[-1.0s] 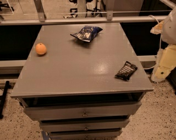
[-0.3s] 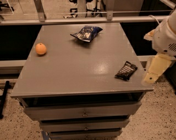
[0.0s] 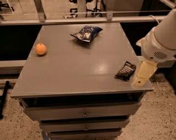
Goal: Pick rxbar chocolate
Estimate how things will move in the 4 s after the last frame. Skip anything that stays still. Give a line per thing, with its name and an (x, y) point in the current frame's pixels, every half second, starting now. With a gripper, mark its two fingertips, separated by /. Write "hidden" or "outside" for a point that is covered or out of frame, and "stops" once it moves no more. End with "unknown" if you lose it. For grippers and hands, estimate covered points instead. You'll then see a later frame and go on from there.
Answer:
black rxbar chocolate bar: (126, 71) (126, 71) (126, 71) (126, 71) (126, 71) (127, 68) (127, 68) (124, 59) (119, 43)
robot gripper: (133, 86)/(136, 44) (127, 87)/(133, 49) (123, 88)/(131, 52) (122, 86)/(130, 56) (123, 80)/(128, 62) (124, 74)/(127, 66) (125, 72)/(127, 67) (121, 60)/(123, 57) (117, 43)/(118, 39)

